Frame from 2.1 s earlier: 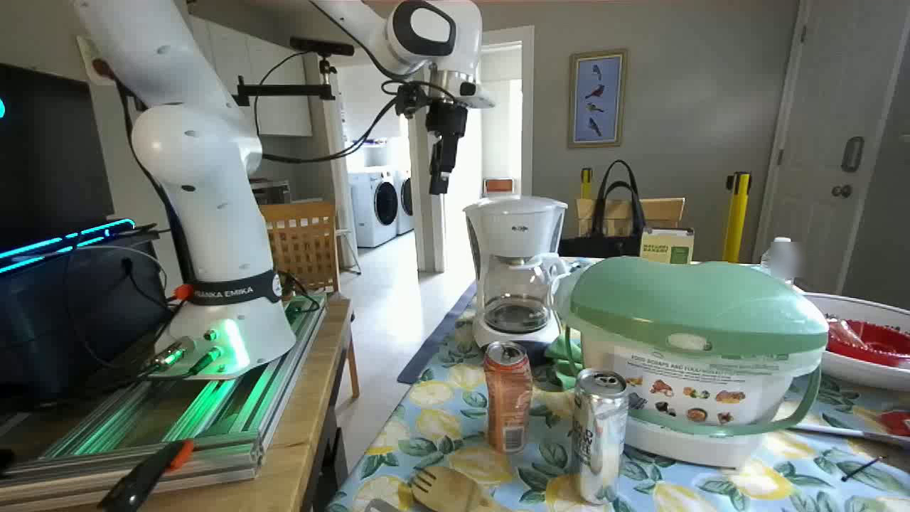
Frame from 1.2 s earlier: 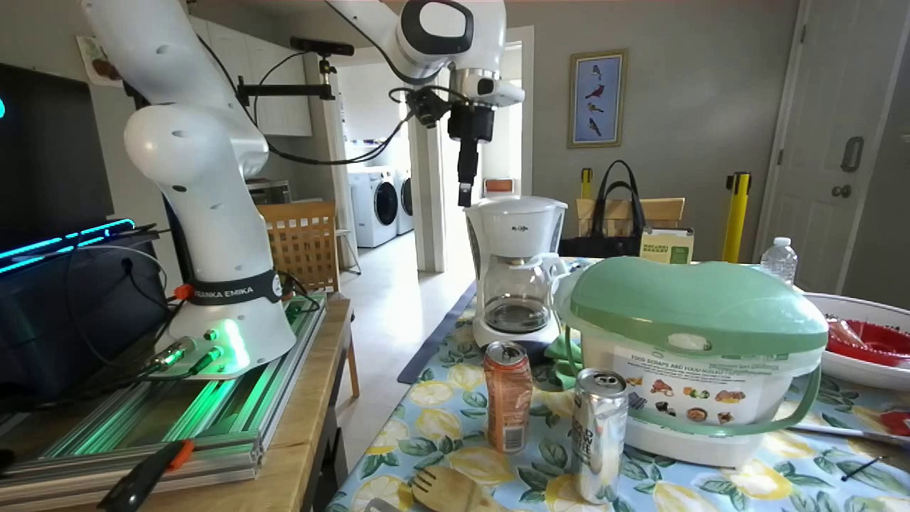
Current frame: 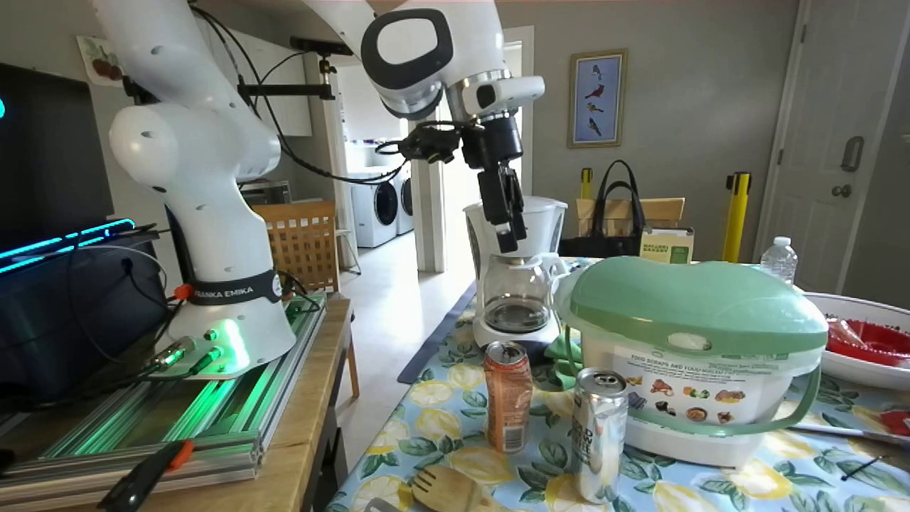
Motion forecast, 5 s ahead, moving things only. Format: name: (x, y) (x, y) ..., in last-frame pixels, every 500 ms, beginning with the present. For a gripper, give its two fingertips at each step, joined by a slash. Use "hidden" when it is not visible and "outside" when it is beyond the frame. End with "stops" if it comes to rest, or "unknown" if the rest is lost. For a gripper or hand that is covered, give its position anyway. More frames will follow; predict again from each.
gripper: (511, 251)/(521, 240) (511, 250)/(521, 240) (541, 241)/(560, 224) (571, 258)/(596, 226) (594, 276)/(615, 238) (604, 302)/(617, 257) (611, 336)/(617, 285) (637, 347)/(641, 289) (652, 354)/(657, 293) (672, 353)/(682, 290) (675, 351)/(688, 287)

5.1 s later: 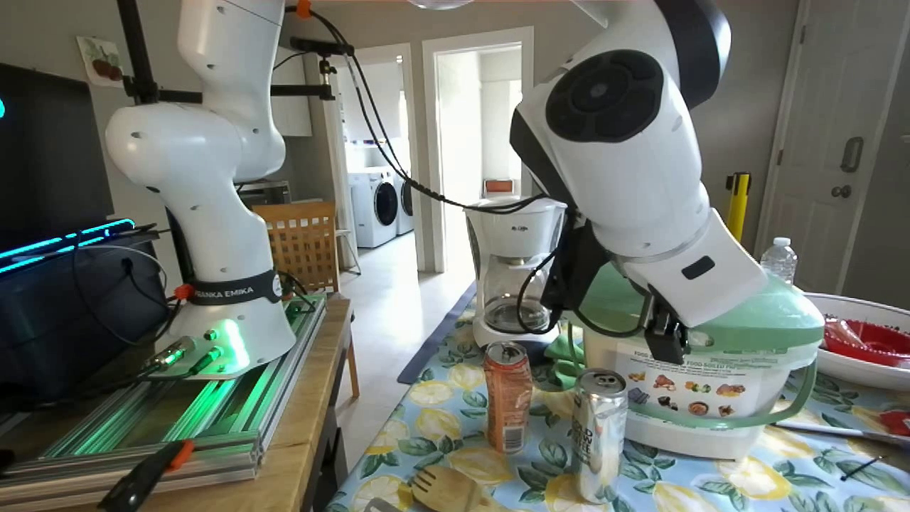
gripper: (674, 350)/(686, 287) (676, 350)/(687, 287) (686, 350)/(697, 285) (678, 360)/(690, 296) (678, 362)/(692, 298) (679, 356)/(697, 293) (676, 357)/(694, 294) (694, 344)/(706, 292) (709, 332)/(718, 285) (709, 344)/(721, 283) (711, 345)/(723, 285)

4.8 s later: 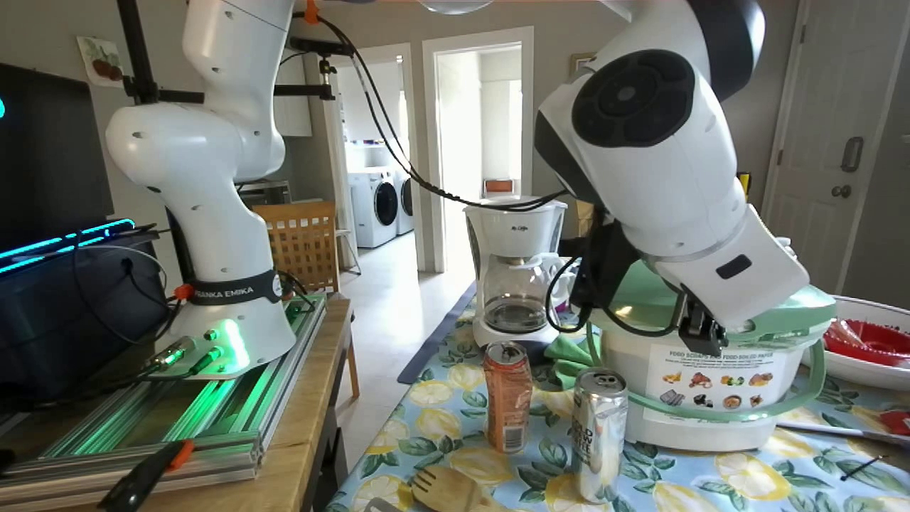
green bin lid: (708, 296) (711, 297) (711, 295) (713, 289) (716, 280) (718, 268) (719, 247) (717, 231) (713, 219) (707, 208) (700, 201)
gripper: (711, 343)/(722, 286) (711, 346)/(724, 281) (713, 343)/(724, 284) (718, 335)/(728, 280) (728, 320)/(736, 263) (738, 300)/(742, 245) (738, 275)/(738, 224) (738, 254)/(734, 206) (738, 230)/(731, 188) (735, 208)/(725, 169) (730, 186)/(718, 150)

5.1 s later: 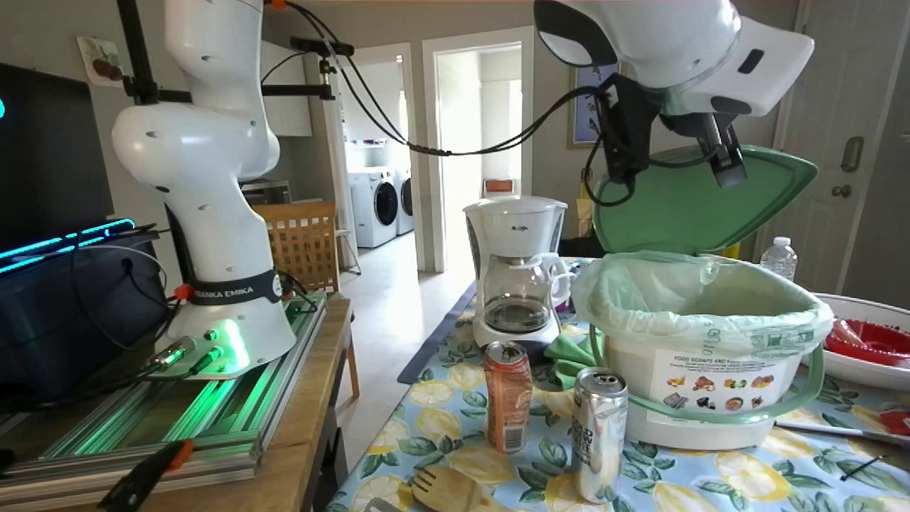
green bin lid: (700, 201) (694, 197) (689, 193) stops
gripper: (730, 184)/(717, 148) (722, 170)/(707, 134) (716, 162)/(701, 128) (713, 156)/(697, 124) (717, 140)/(699, 109) (718, 133)/(698, 103) (723, 127)/(694, 87) (747, 118)/(714, 80) (771, 123)/(741, 98) (733, 181)/(716, 157) (678, 226)/(668, 200)

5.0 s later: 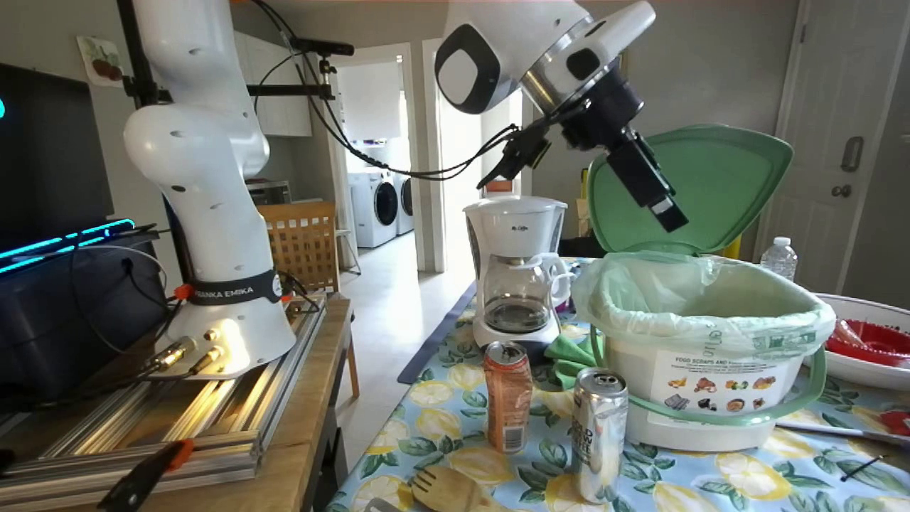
orange drink can: (508, 397) (508, 397) (508, 397) (508, 397) (508, 397) (508, 397) (508, 397) (508, 397) (508, 397) (512, 395) (536, 367)
gripper: (678, 226)/(668, 200) (621, 266)/(622, 236) (588, 274)/(592, 248) (553, 291)/(556, 266) (521, 313)/(524, 289) (505, 333)/(504, 307) (499, 351)/(496, 323) (503, 365)/(499, 335) (508, 371)/(501, 343) (510, 371)/(505, 352) (532, 340)/(525, 323)

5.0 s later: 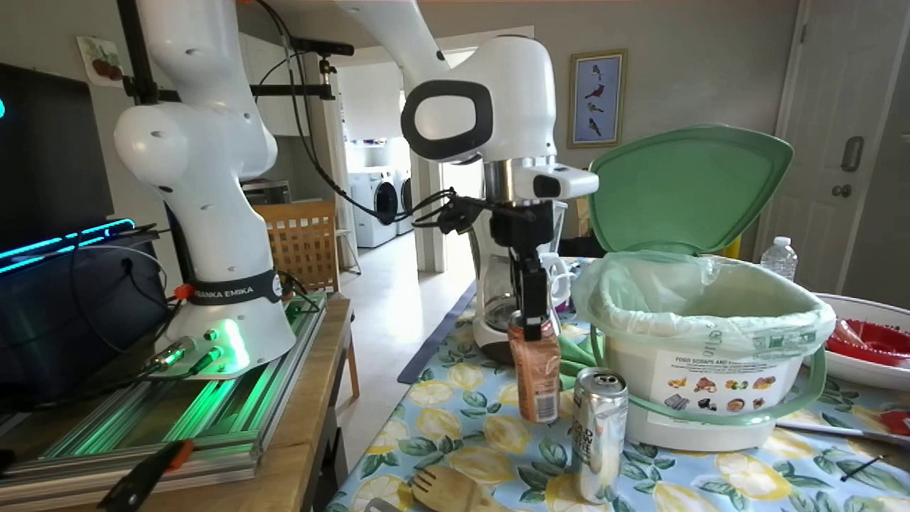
orange drink can: (536, 367) (549, 321) (572, 277) (600, 243) (629, 216) (654, 213) (664, 247) (653, 345) stops
gripper: (532, 340)/(525, 323) (544, 287)/(537, 275) (564, 239)/(554, 231) (594, 201)/(582, 197) (620, 172)/(607, 168) (642, 180)/(631, 170) (658, 204)/(647, 188) (668, 216)/(653, 190) (665, 239)/(650, 220) (624, 273)/(616, 255) (587, 310)/(586, 281)

